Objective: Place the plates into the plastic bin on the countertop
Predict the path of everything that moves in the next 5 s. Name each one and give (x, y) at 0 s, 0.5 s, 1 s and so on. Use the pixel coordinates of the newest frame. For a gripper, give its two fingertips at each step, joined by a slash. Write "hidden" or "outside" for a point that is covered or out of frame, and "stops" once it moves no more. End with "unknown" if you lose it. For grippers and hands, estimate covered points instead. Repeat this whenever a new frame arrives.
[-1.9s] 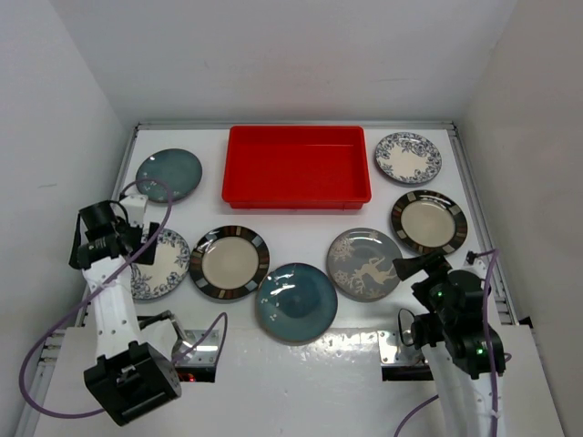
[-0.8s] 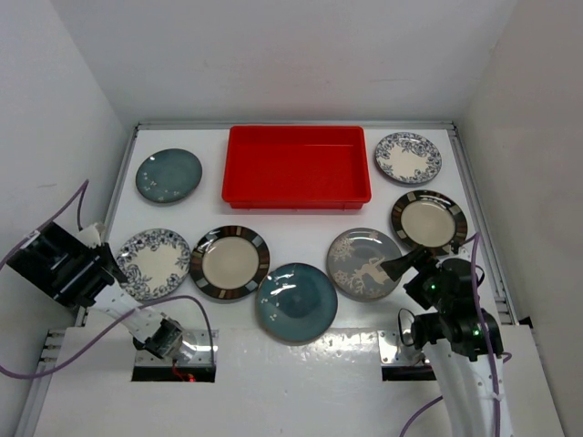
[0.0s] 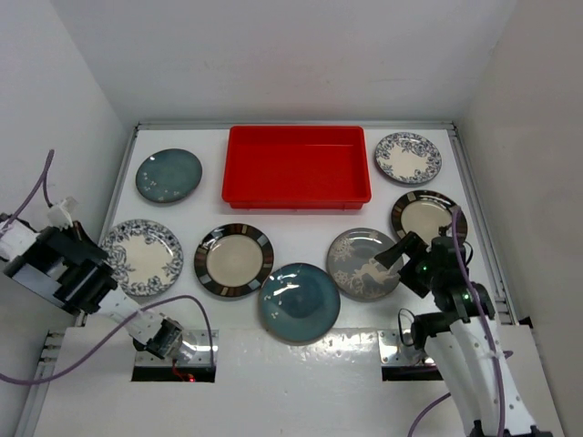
blue floral white plate: (141, 258) (123, 232) (159, 168) (265, 137) (295, 161) (291, 169) stops
blue floral white plate: (408, 158) (408, 158) (408, 158) (408, 158) (408, 158) (408, 158) (408, 158) (408, 158) (407, 154) (404, 146) (401, 140)
robot's left gripper: (107, 254)/(107, 254) (93, 233)/(93, 233) (121, 144)/(121, 144) (255, 119)/(255, 119) (269, 149)/(269, 149) (255, 159)/(265, 158) (219, 122)/(246, 132) (149, 118)/(184, 127) (119, 129)/(156, 134) (113, 137)/(150, 140) (108, 136)/(146, 138)
robot's right gripper: (377, 256)/(399, 276) (376, 242)/(398, 260) (373, 236)/(395, 254) (376, 224)/(399, 243) (382, 214)/(407, 234) (413, 167)/(432, 183) (435, 166)/(452, 181) (433, 167)/(443, 182) (433, 167)/(434, 169) stops

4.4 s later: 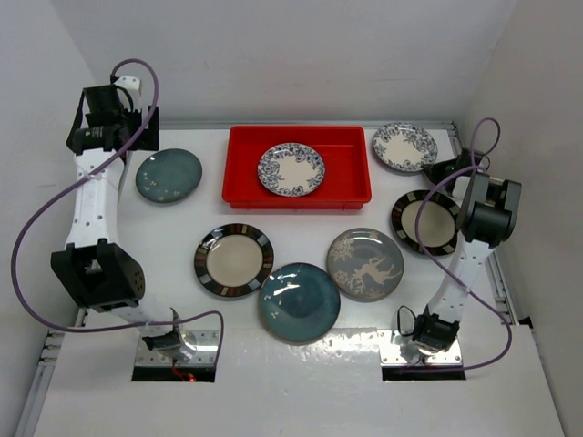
blue floral white plate: (404, 147) (402, 141) (399, 134) (322, 138) (290, 156) (289, 167) stops
teal plate: (169, 176) (169, 176) (169, 176) (169, 176) (169, 176) (169, 176) (169, 176) (171, 175) (184, 169) (219, 159) (254, 148)
robot's left gripper: (113, 137)/(150, 139) (108, 136)/(146, 138) (109, 141)/(146, 143) (112, 150)/(148, 150) (109, 157)/(145, 156) (107, 161)/(142, 160) (123, 171)/(152, 167) (133, 186)/(154, 175) (155, 173)/(155, 173) (150, 164)/(150, 164) (169, 119)/(169, 119)
robot's right gripper: (426, 167)/(426, 167) (429, 169)/(429, 169) (421, 157)/(421, 157) (351, 150)/(351, 150) (318, 172)/(318, 172) (317, 173)/(319, 176) (312, 162)/(327, 173) (312, 168)/(338, 172) (312, 160)/(339, 163) (343, 176)/(370, 184) (348, 191)/(374, 200)

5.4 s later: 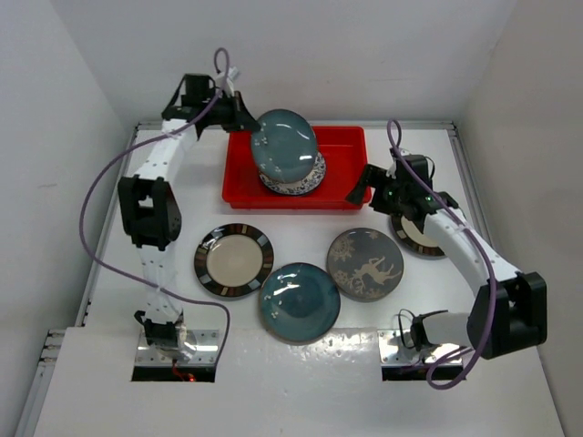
teal plate: (284, 146) (289, 159) (290, 167) (291, 168) (291, 168) (291, 168) (291, 168) (291, 168) (291, 168) (291, 168) hidden
teal plate: (300, 302) (300, 302) (300, 302) (300, 302) (300, 302) (287, 296) (298, 274) (282, 170) (283, 164) (288, 165) (291, 167)
cream plate with dark striped rim: (234, 260) (234, 260) (234, 260) (234, 260) (234, 260) (224, 254) stops
robot's left gripper: (258, 125)/(258, 125) (265, 142)/(266, 142) (256, 170)/(265, 168) (250, 167)/(263, 168) (190, 134)/(209, 138) (151, 157)/(174, 159) (141, 167)/(164, 167) (135, 174)/(159, 174) (137, 182)/(161, 181) stops
robot's right gripper: (349, 197)/(376, 205) (352, 198)/(379, 206) (348, 204)/(375, 211) (342, 259)/(364, 267) (331, 301)/(352, 310) (319, 296)/(319, 296) (328, 269)/(328, 269) (312, 174)/(312, 174) (309, 162)/(309, 162) (313, 172)/(315, 174) (313, 168)/(327, 178)

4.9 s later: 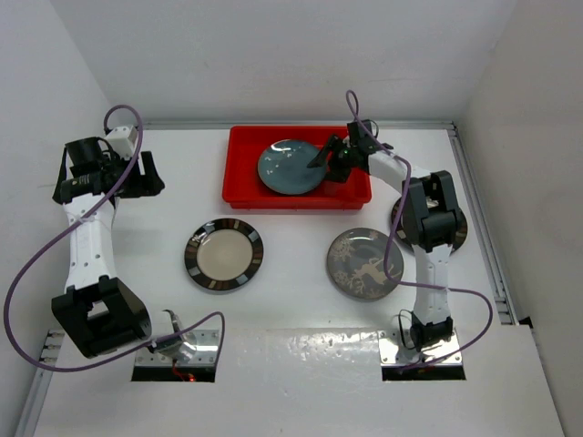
cream plate with dark striped rim: (224, 254) (224, 254) (224, 254) (224, 254) (234, 265) (242, 257) (271, 223) (290, 173) (291, 152) (281, 159) (286, 165)
robot's left gripper: (138, 184)/(162, 184) (159, 196)/(182, 202) (167, 212)/(189, 221) (185, 244)/(202, 254) (208, 248)/(208, 248) (211, 232)/(211, 232) (264, 201)/(264, 201) (286, 142)/(286, 142) (273, 123)/(273, 123) (256, 137)/(257, 137) (253, 155)/(256, 154)
robot's right gripper: (312, 166)/(325, 176) (319, 171)/(328, 173) (315, 170)/(326, 171) (330, 162)/(347, 164) (361, 183)/(379, 187) (386, 203)/(402, 213) (393, 204)/(408, 216) (399, 215)/(413, 228) (400, 218)/(413, 231) (402, 217)/(416, 230) (406, 225)/(419, 239)

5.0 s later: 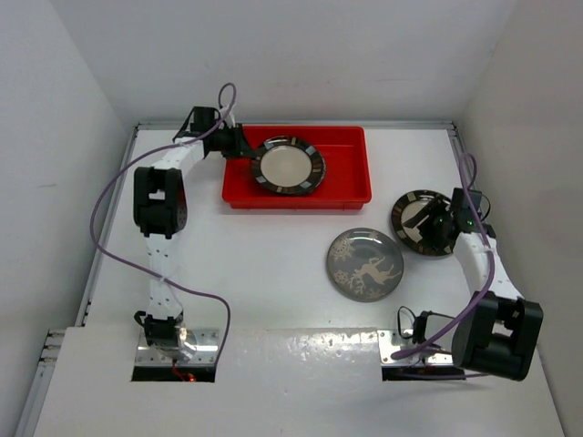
cream plate with dark striped rim: (429, 223) (429, 223) (428, 221) (427, 212) (425, 197) (408, 164) (366, 151) (311, 157) (294, 165) (286, 168) (289, 165)
robot's left gripper: (253, 155)/(256, 154) (253, 158)/(261, 159) (223, 129)/(234, 133) (183, 172)/(195, 174) (174, 187)/(186, 189) (172, 189)/(185, 191) (153, 202)/(167, 202) (144, 213)/(159, 212) stops
robot's right gripper: (406, 225)/(419, 240) (423, 242)/(433, 263) (430, 237)/(431, 253) (430, 243)/(430, 243) (434, 216)/(434, 216) (435, 187)/(435, 187) (383, 165)/(383, 165) (335, 168)/(335, 169) (317, 175)/(317, 175) (311, 178)/(311, 178) (312, 174)/(312, 174)

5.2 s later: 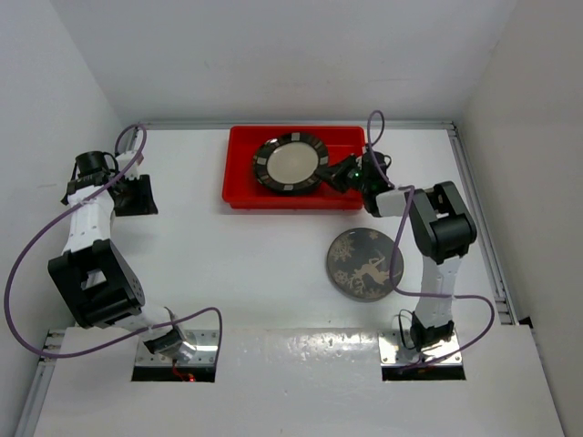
grey reindeer plate: (364, 264) (364, 264) (364, 264) (364, 264) (364, 264) (363, 263) (356, 252) (340, 240) (291, 216) (282, 172) (289, 161)
robot's right gripper: (317, 171)/(317, 171) (309, 170)/(314, 177) (308, 168)/(326, 176) (317, 184)/(340, 187) (388, 232)/(410, 250) (386, 268)/(395, 281) (384, 268)/(384, 268) (373, 255)/(373, 255) (329, 230)/(329, 230) (309, 162)/(309, 162) (317, 164)/(317, 164)

